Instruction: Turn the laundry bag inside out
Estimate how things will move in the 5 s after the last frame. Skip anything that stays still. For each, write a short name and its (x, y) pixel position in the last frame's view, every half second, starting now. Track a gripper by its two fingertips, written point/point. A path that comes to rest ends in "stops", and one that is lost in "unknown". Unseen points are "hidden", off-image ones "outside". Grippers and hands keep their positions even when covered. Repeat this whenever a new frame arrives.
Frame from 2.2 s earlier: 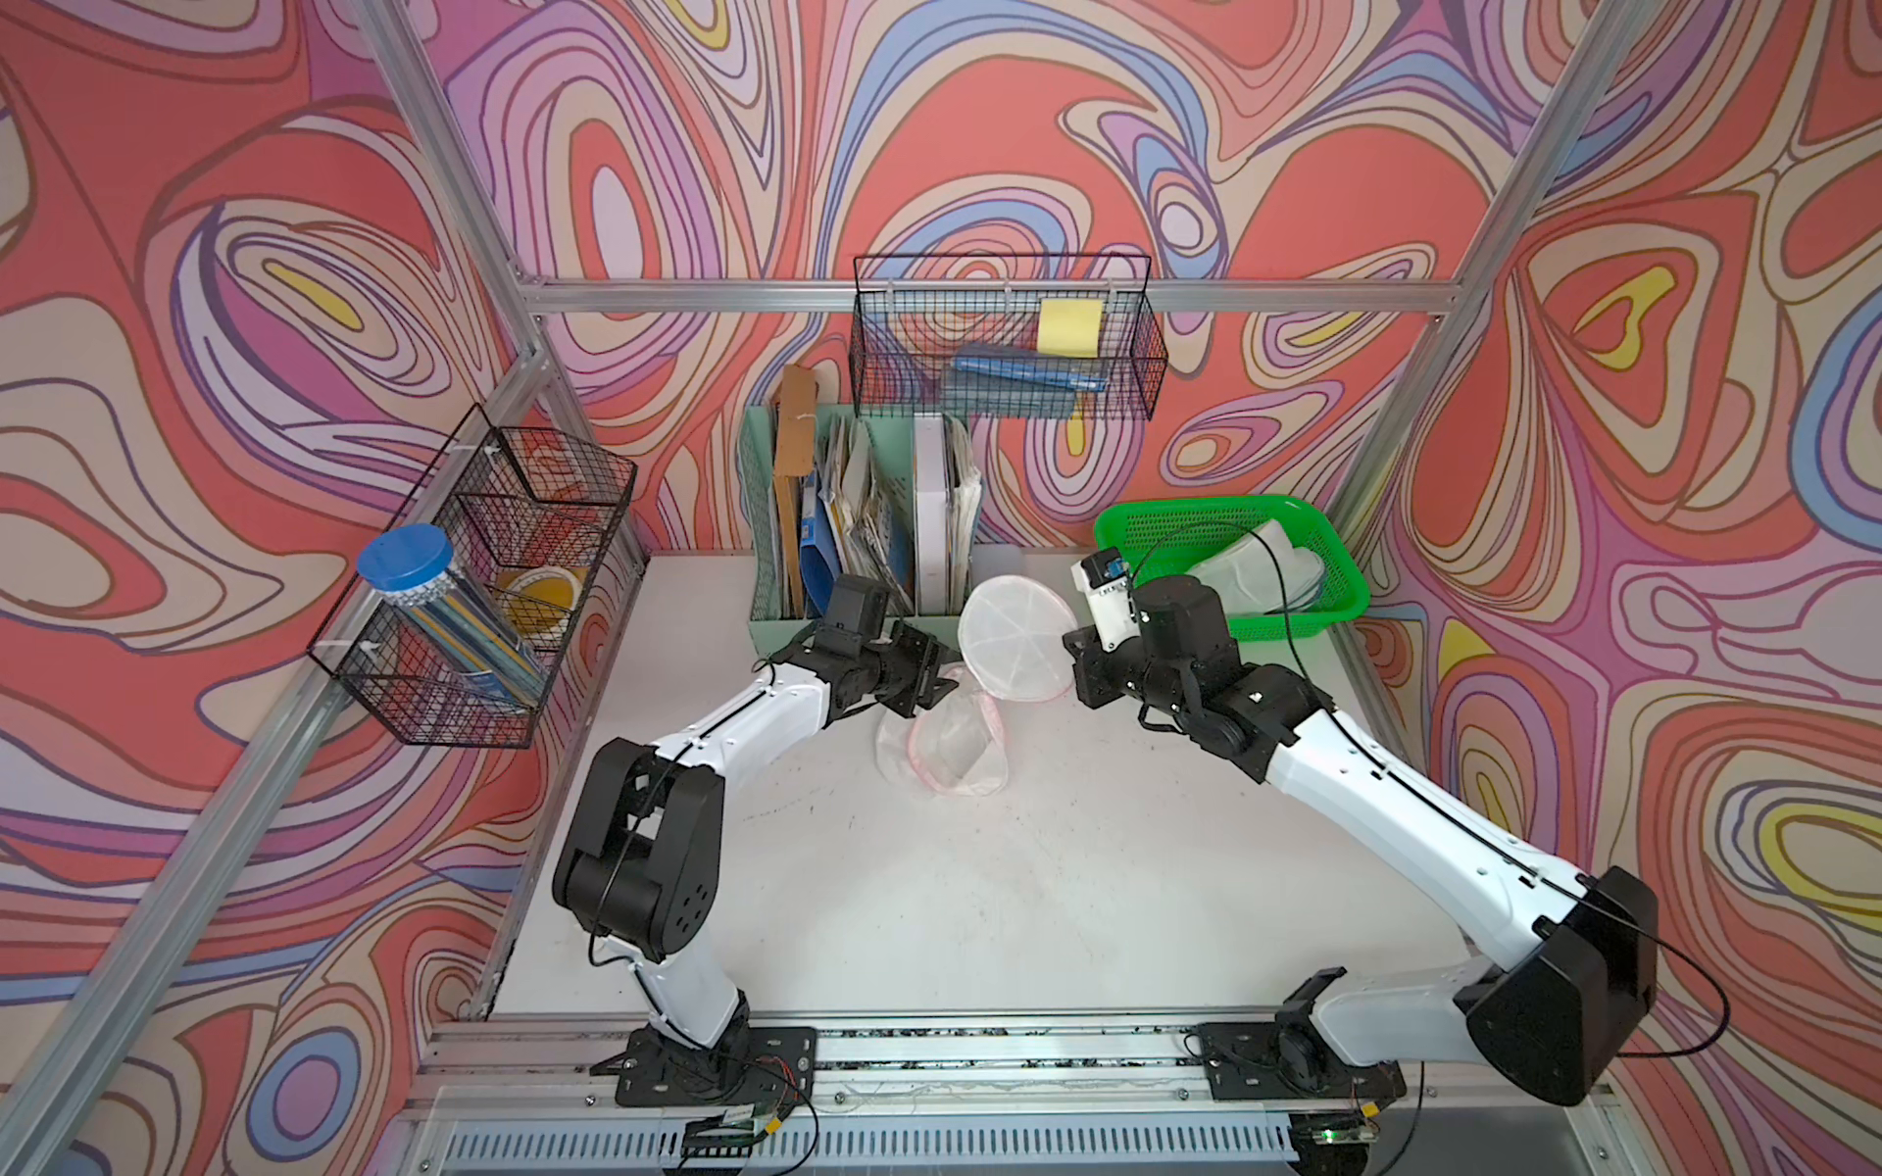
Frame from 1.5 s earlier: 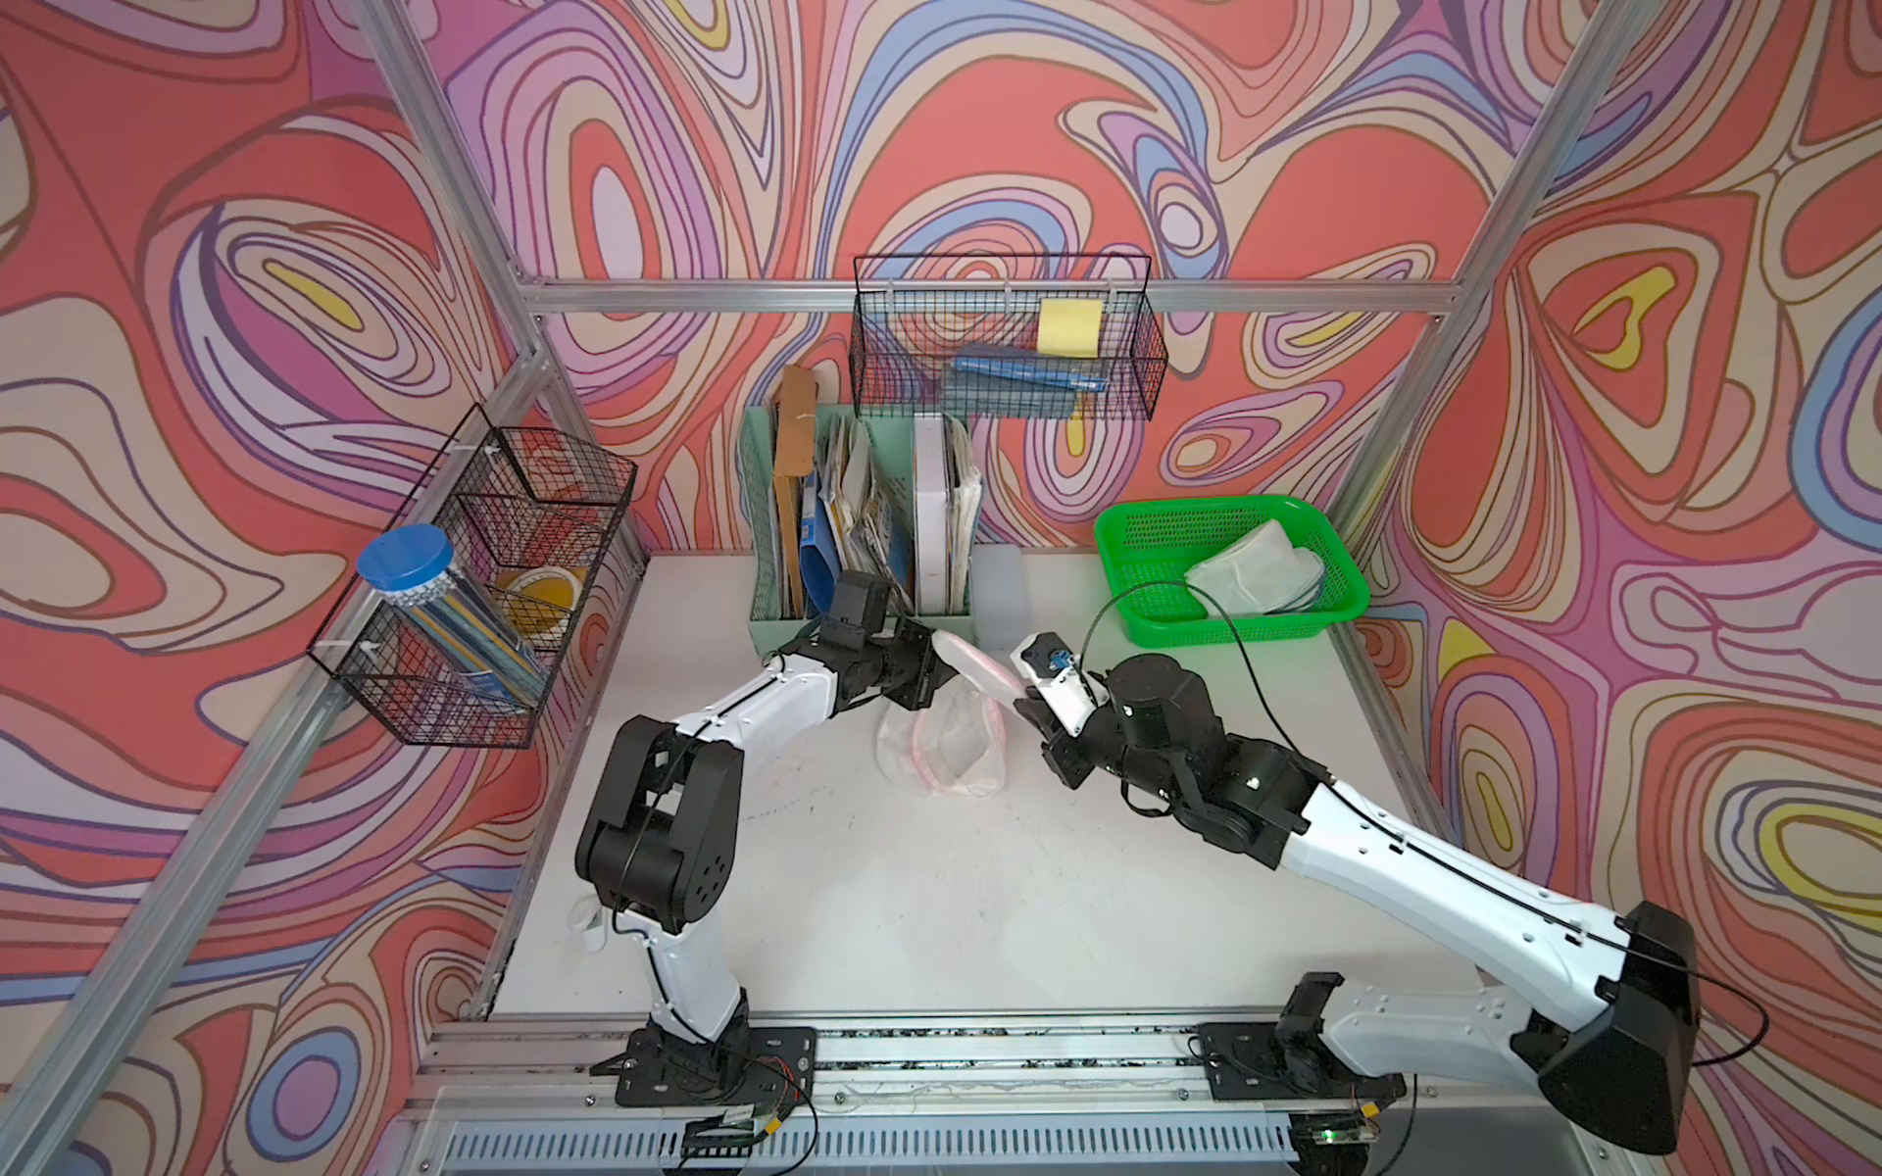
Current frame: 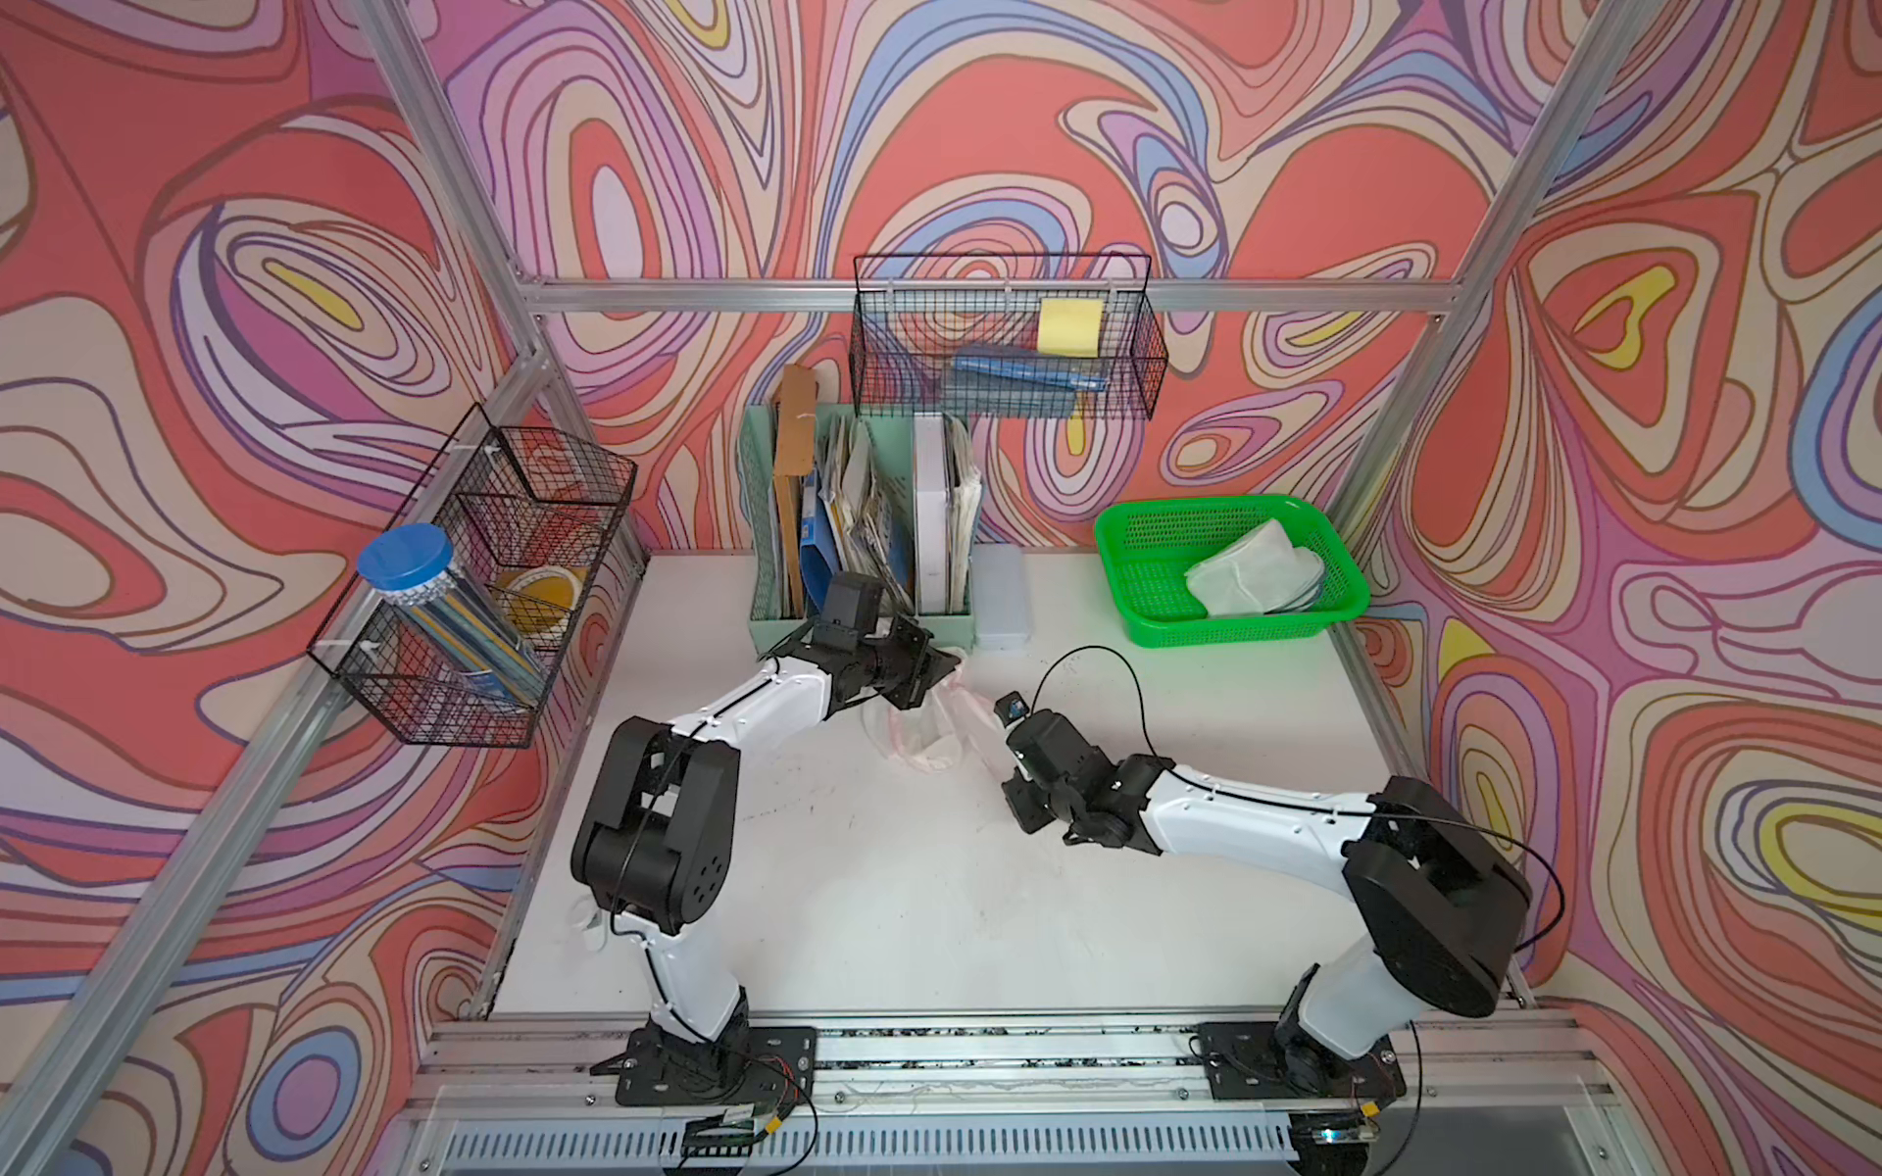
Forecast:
robot's left gripper: (958, 663)/(958, 662) (965, 636)/(965, 635) (973, 638)/(973, 637) (981, 647)/(981, 647) (979, 664)/(979, 664) (980, 665)/(980, 664) (980, 664)/(980, 664) (980, 663)/(980, 662) (979, 663)/(980, 662) (962, 655)/(962, 654) (923, 666)/(929, 638)
robot's right gripper: (1019, 777)/(1022, 775) (955, 763)/(982, 742) (966, 748)/(1002, 728) (1030, 706)/(1057, 699) (998, 695)/(1018, 692) (993, 688)/(1012, 697) (987, 696)/(1002, 711) (988, 684)/(998, 697) (991, 690)/(993, 692) (1011, 698)/(1013, 700) (1030, 705)/(1031, 707)

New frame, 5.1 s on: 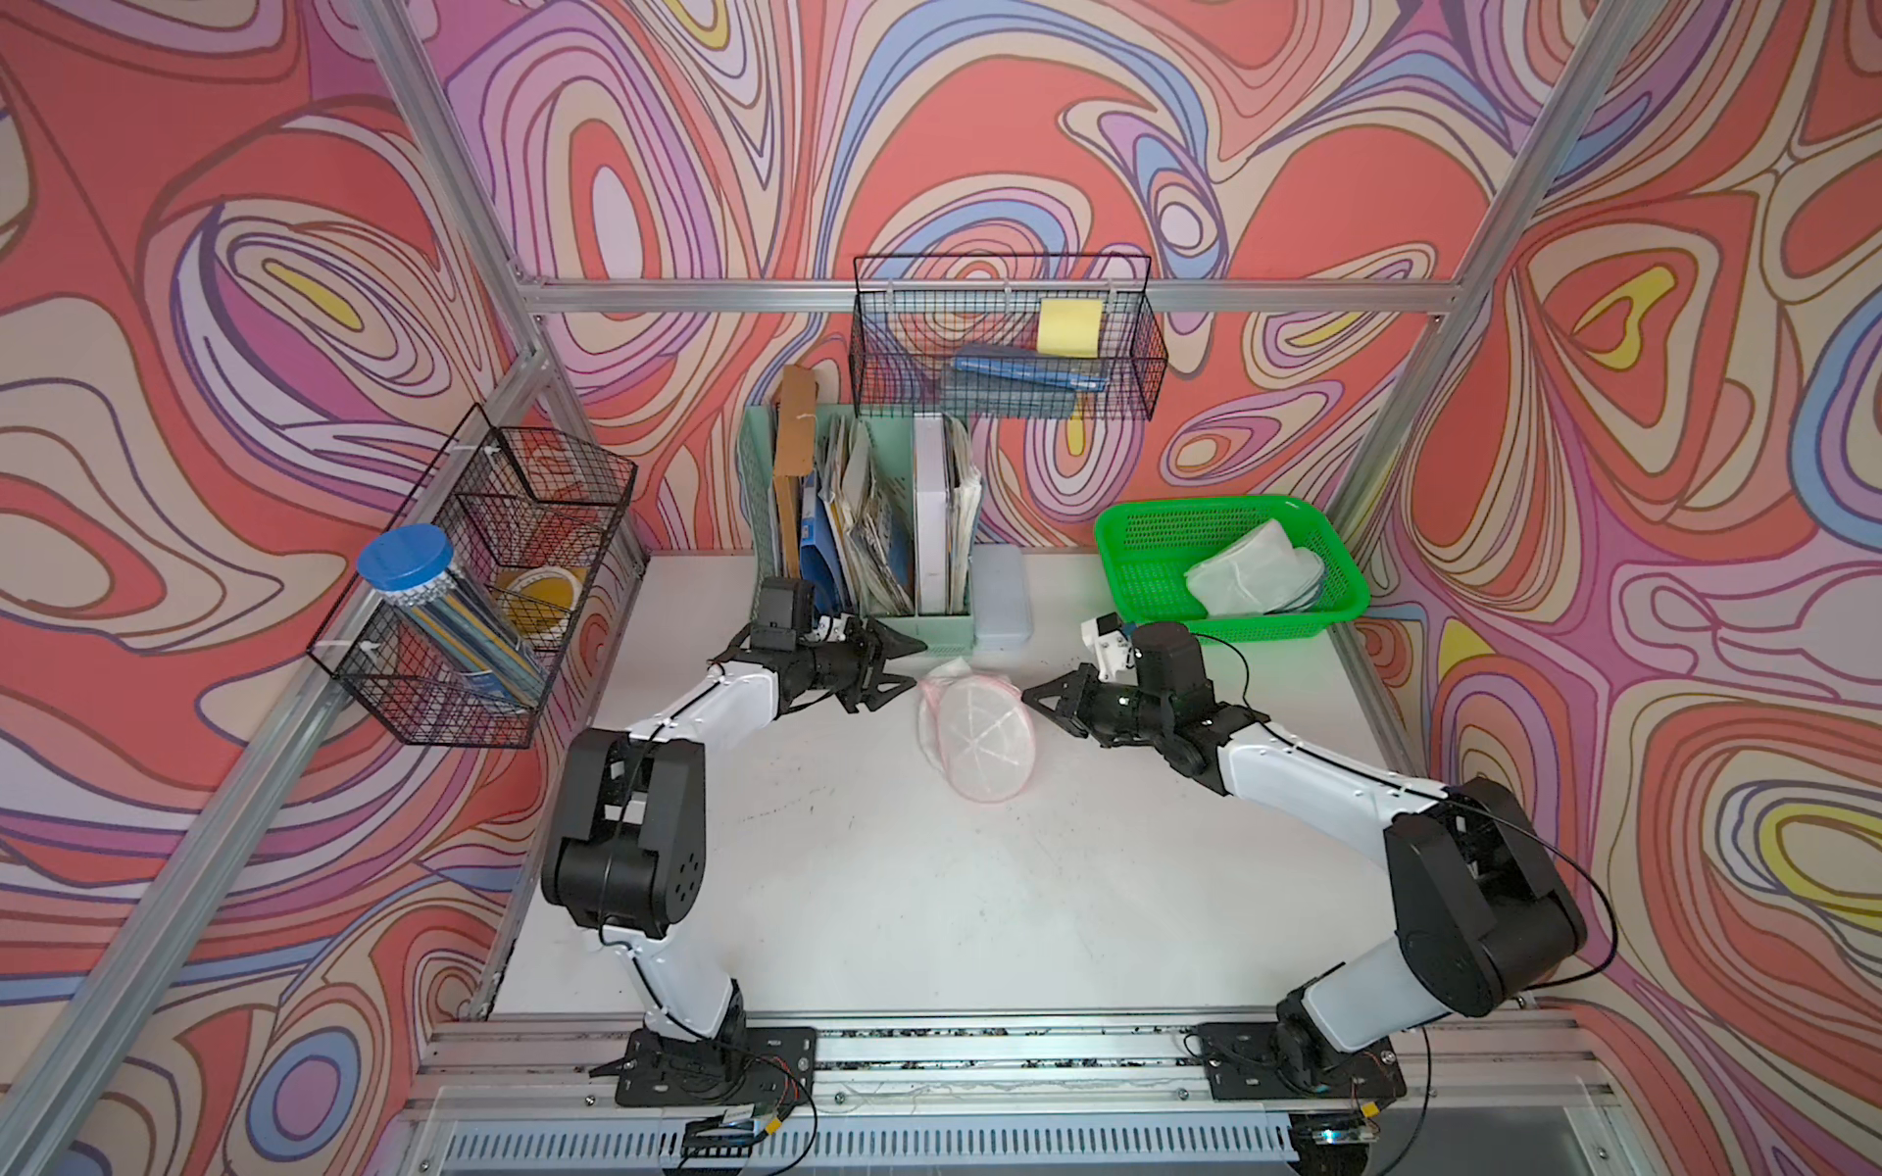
pink-trimmed mesh laundry bag: (976, 732) (964, 742) (953, 750) (950, 744) (950, 738) (942, 738) (937, 737) stops
robot's left gripper: (915, 680)/(926, 647) (947, 724)/(969, 699) (951, 727)/(971, 700) (965, 713)/(975, 700) (968, 707)/(968, 707) (892, 705)/(892, 704) (928, 695)/(947, 675) (949, 726)/(974, 716) (954, 725)/(973, 716) (952, 707)/(953, 707) (882, 709)/(887, 695)
robot's right gripper: (1024, 697)/(1026, 699) (992, 713)/(995, 714) (986, 724)/(988, 724) (984, 731)/(987, 731) (987, 735)/(989, 735) (1002, 749)/(1004, 750) (986, 733)/(988, 733) (984, 735)/(987, 736) (981, 739)/(983, 739) stops

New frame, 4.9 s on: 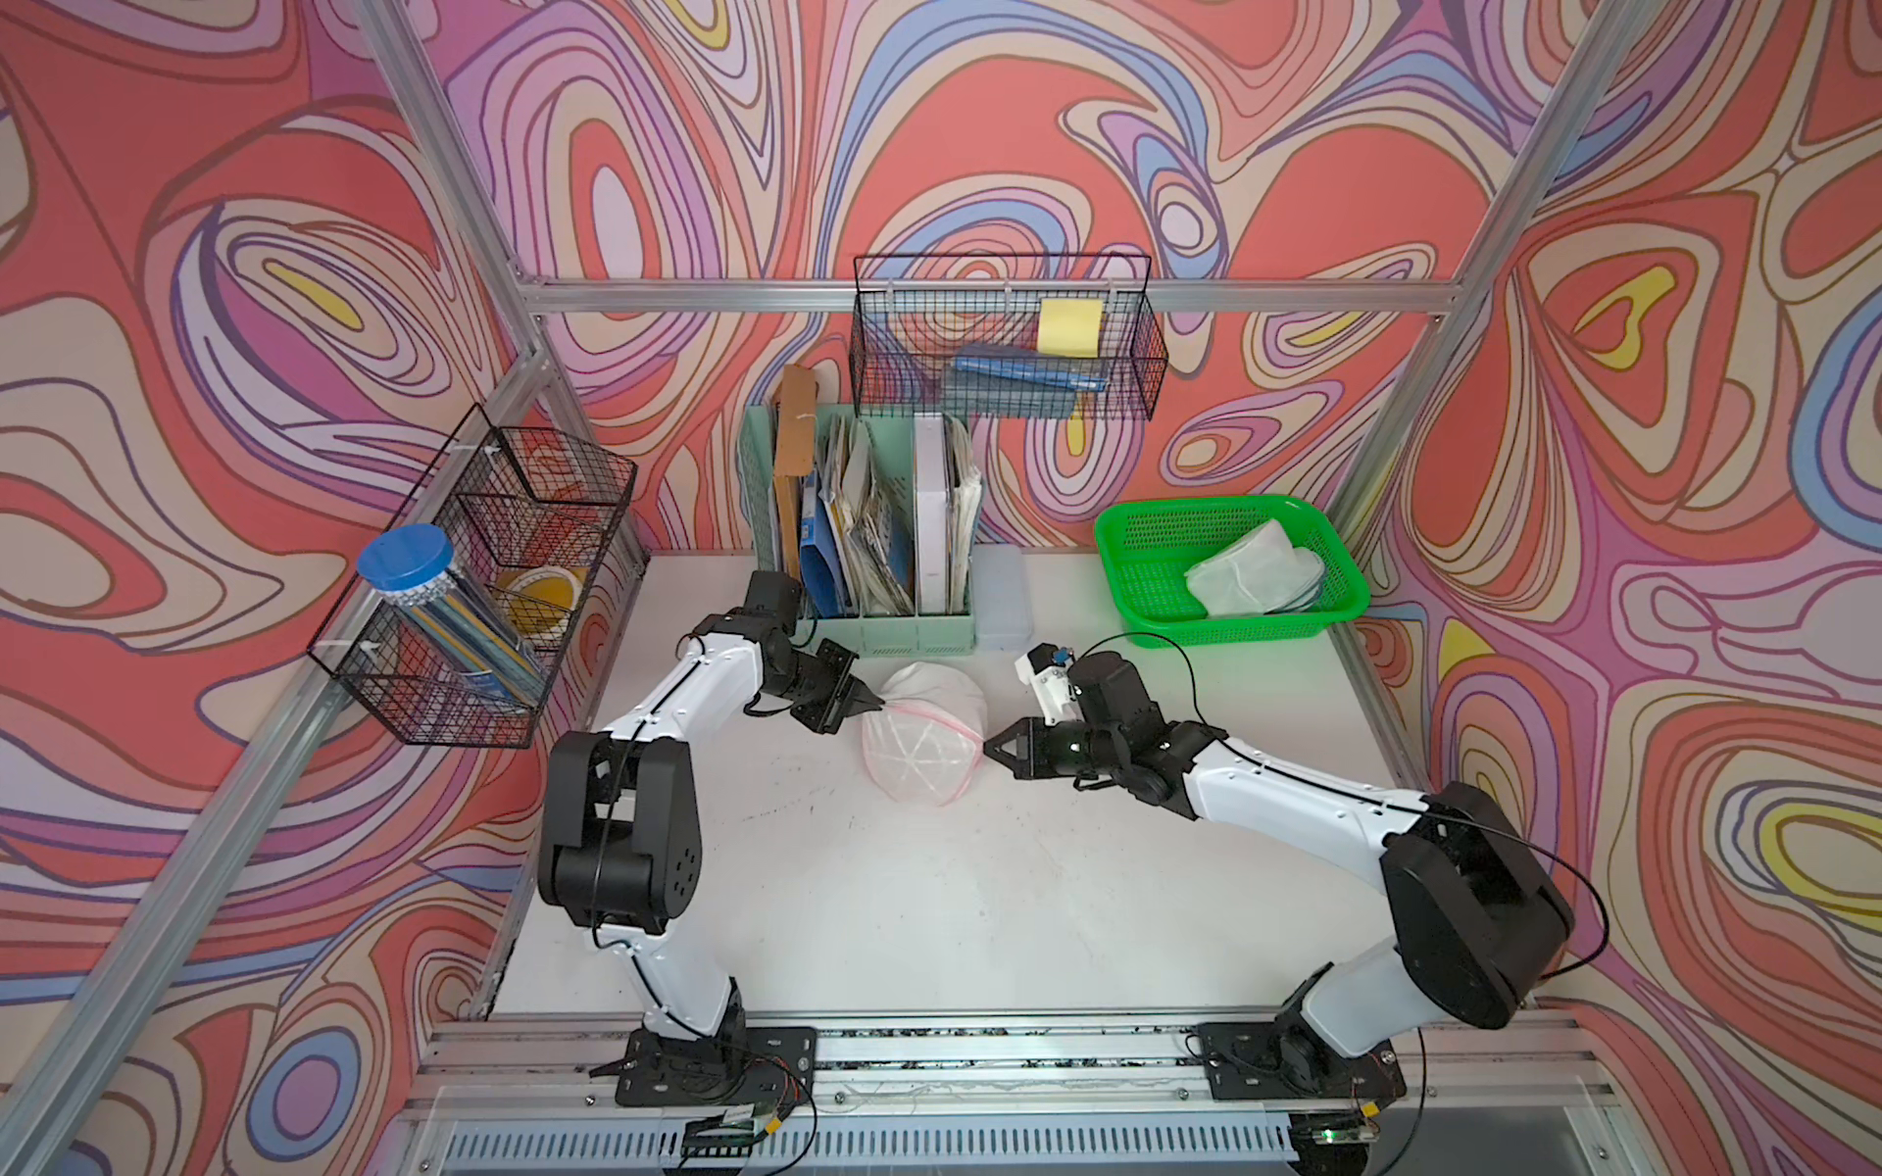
pink-trimmed mesh laundry bag: (923, 732) (938, 750) (935, 756) (917, 753) (909, 773) (898, 763) (865, 741) stops
robot's left gripper: (880, 704)/(881, 702) (918, 700)/(939, 681) (953, 745)/(978, 730) (972, 734)/(972, 734) (894, 702)/(895, 701) (843, 718)/(843, 717) (805, 707)/(805, 706) (774, 714)/(797, 676) (733, 700)/(792, 653) (845, 686)/(909, 661) (876, 684)/(939, 661)
robot's right gripper: (989, 748)/(991, 748) (987, 747)/(989, 747) (987, 749)/(989, 749) (986, 752)/(989, 752) (981, 746)/(983, 746) (977, 751)/(979, 751) (944, 735)/(946, 735) (921, 733)/(937, 736) (976, 657)/(1034, 664) (1177, 538)/(1237, 561) (1233, 539)/(1261, 555)

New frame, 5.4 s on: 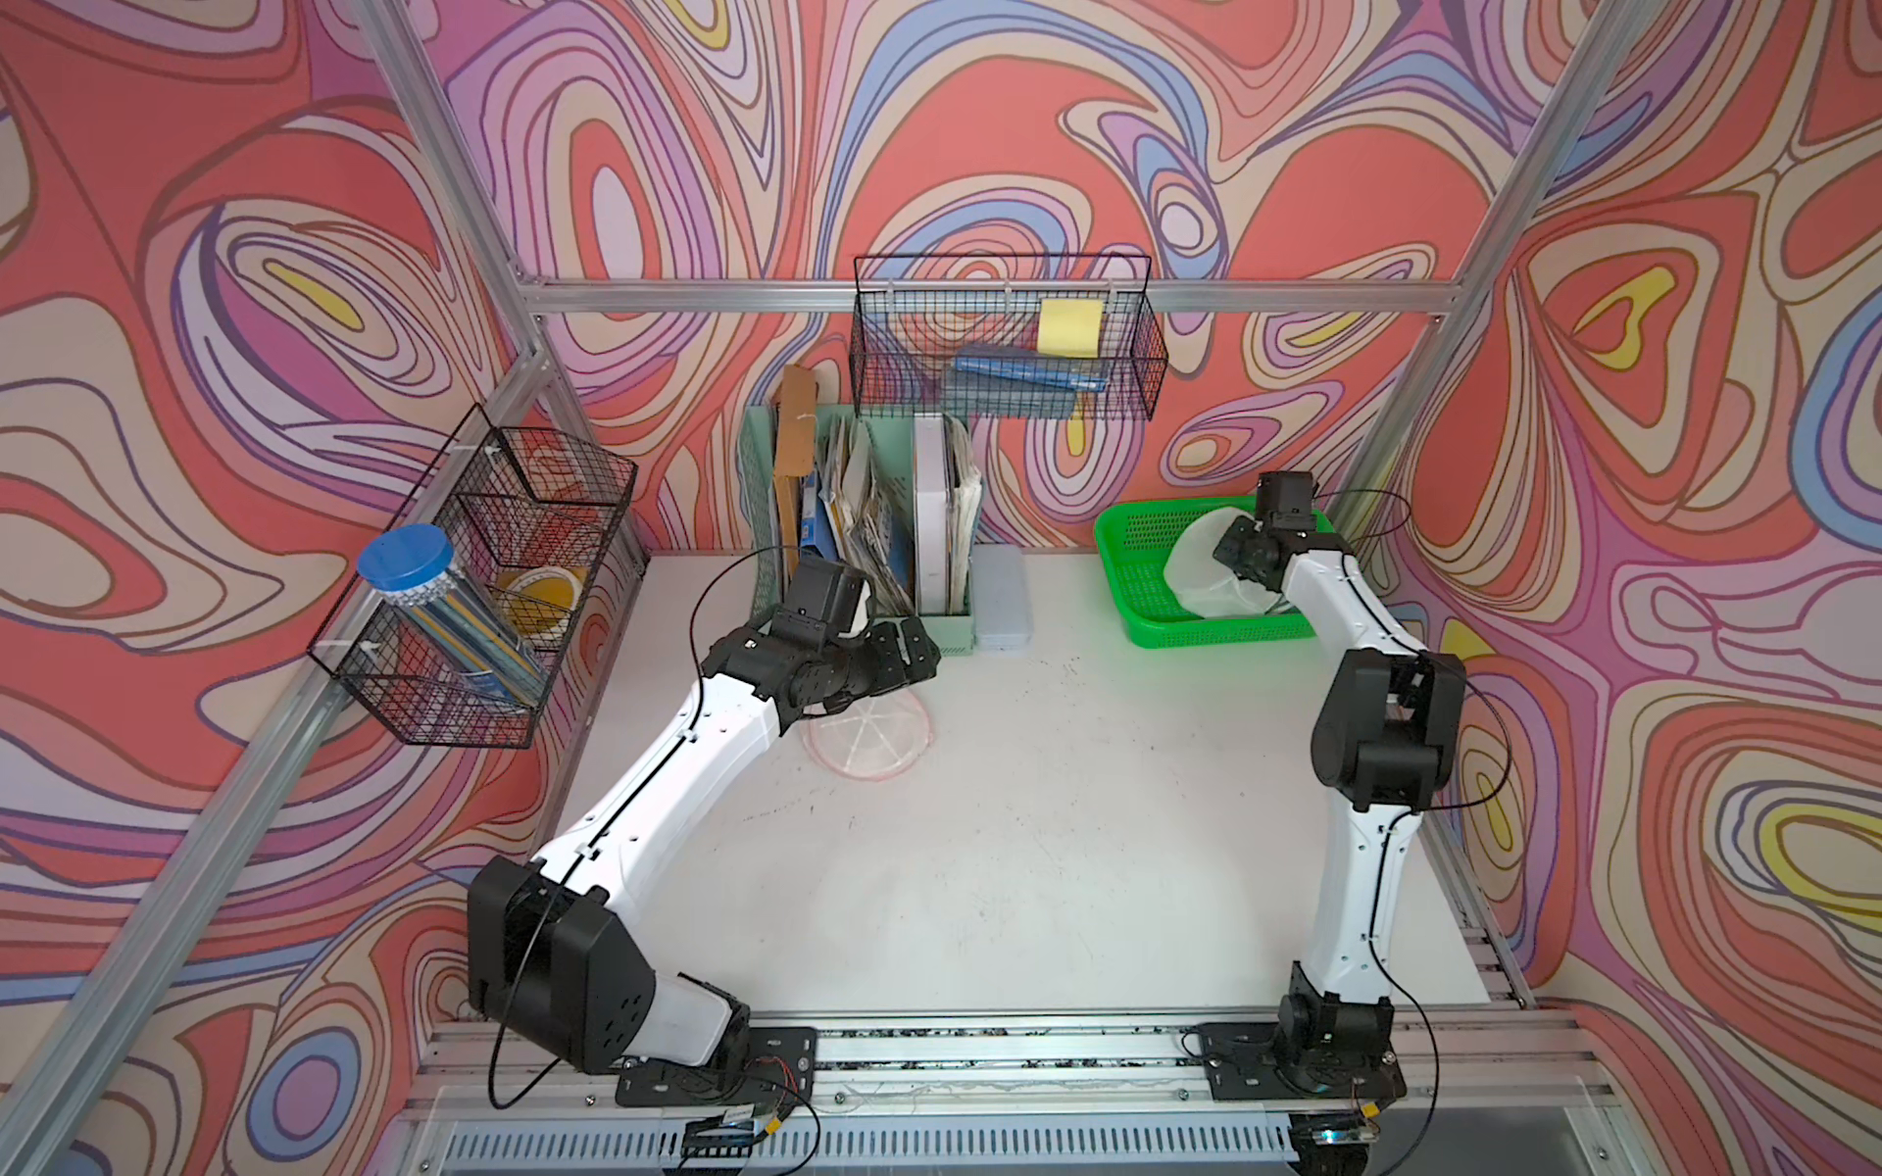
grey-trimmed white mesh laundry bag: (1226, 564) (1176, 625) (1126, 685) (1084, 718) (1048, 734) (1034, 742) (1038, 740) (1034, 741) (1026, 756) (1009, 768) (986, 778)
robot's left gripper: (875, 678)/(938, 654) (875, 672)/(938, 649) (881, 676)/(941, 656) (880, 685)/(938, 665) (879, 695)/(936, 675) (877, 715)/(936, 695) (823, 741)/(883, 711) (790, 757)/(850, 721) (788, 759)/(847, 722) (794, 747)/(852, 709) (858, 747)/(898, 711)
robot's right gripper: (1243, 550)/(1246, 552) (1282, 492)/(1287, 493) (1143, 646)/(1148, 646) (1057, 697)/(1061, 697) (1025, 696)/(1031, 698) (1081, 713)/(1122, 723) (1003, 673)/(1053, 660) (960, 761)/(992, 733) (1003, 752)/(1005, 749) (996, 668)/(1000, 667) (1054, 760)/(1057, 761)

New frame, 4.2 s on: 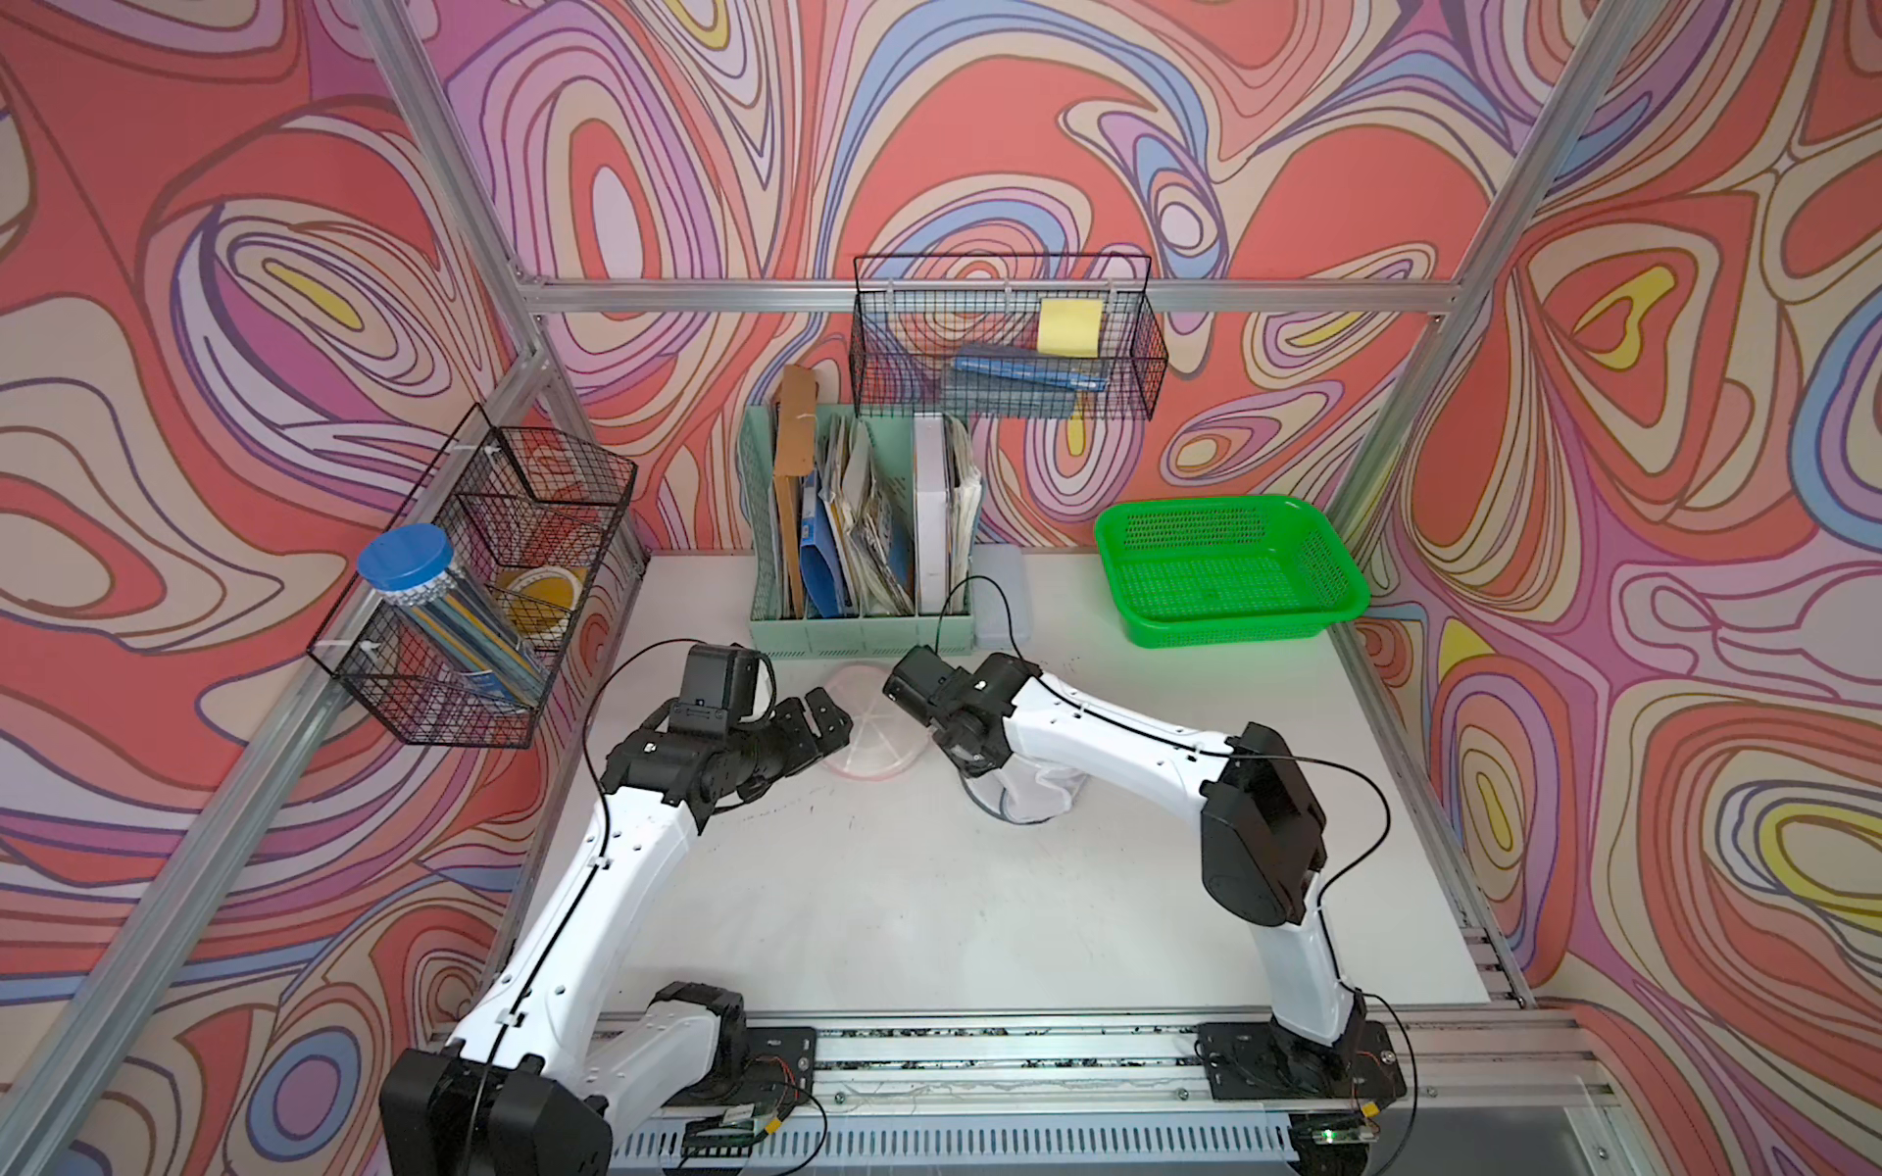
pink-trimmed mesh laundry bag: (865, 726) (854, 726) (844, 726) (841, 722) (839, 718) (838, 715) (836, 710) (835, 709) (832, 705) (823, 697) (819, 688)
grey-trimmed white mesh laundry bag: (1023, 761) (1000, 772) (976, 782) (970, 790) (963, 798) (945, 804) (929, 787) (929, 779) stops
robot's left gripper: (789, 759)/(848, 722) (807, 742)/(859, 706) (897, 764)/(934, 730) (965, 779)/(996, 747) (990, 746)/(995, 741) (986, 732)/(986, 731) (992, 714)/(993, 713) (987, 722)/(988, 722) (987, 723)/(988, 722) (996, 708)/(996, 708) (1015, 705)/(1016, 704)
robot's right gripper: (989, 728)/(993, 725) (1031, 694)/(1035, 693) (1054, 761)/(1058, 761) (1051, 759)/(1055, 759) (1052, 763)/(1055, 763) (1031, 770)/(1035, 770) (964, 798)/(988, 794) (976, 776)/(997, 777) (1005, 747)/(1007, 747) (972, 758)/(974, 759) (964, 761)/(966, 762)

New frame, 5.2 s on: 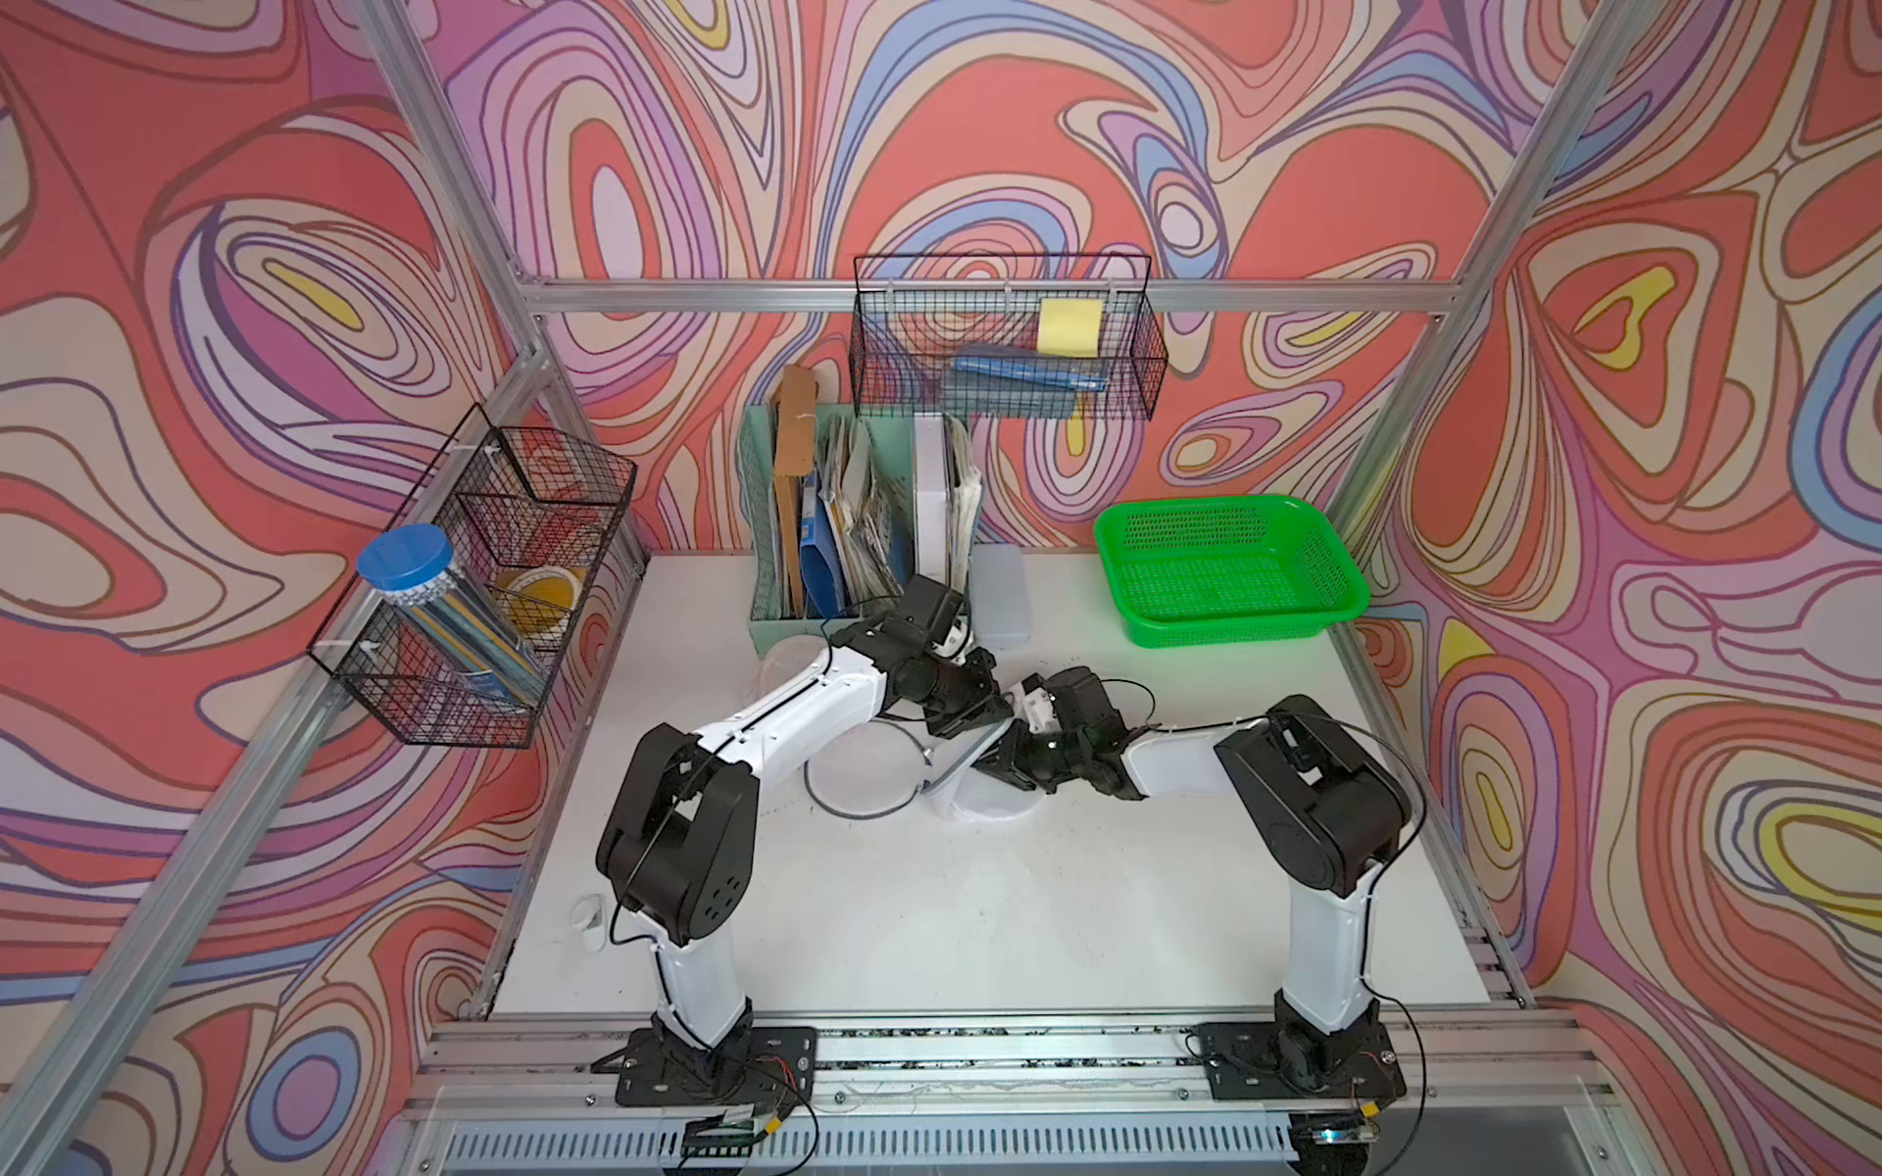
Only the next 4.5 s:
grey-trimmed white mesh laundry bag: (926, 770) (959, 770) (959, 773) (969, 790) (978, 798) (985, 773) (985, 776) (988, 776) (992, 776) (1011, 778)
robot's left gripper: (1012, 715)/(1012, 714) (1004, 714)/(1005, 713) (1019, 711)/(1019, 710) (1006, 718)/(1026, 704) (947, 740)/(963, 728) (953, 767)/(968, 754) (967, 751)/(985, 732) (989, 756)/(1006, 734) (985, 749)/(1006, 731) (1003, 772)/(1023, 756)
robot's right gripper: (971, 761)/(980, 767) (1015, 754)/(1046, 768) (991, 748)/(1023, 757) (999, 753)/(1002, 754) (1016, 762)/(1018, 763) (1008, 737)/(1011, 737) stops

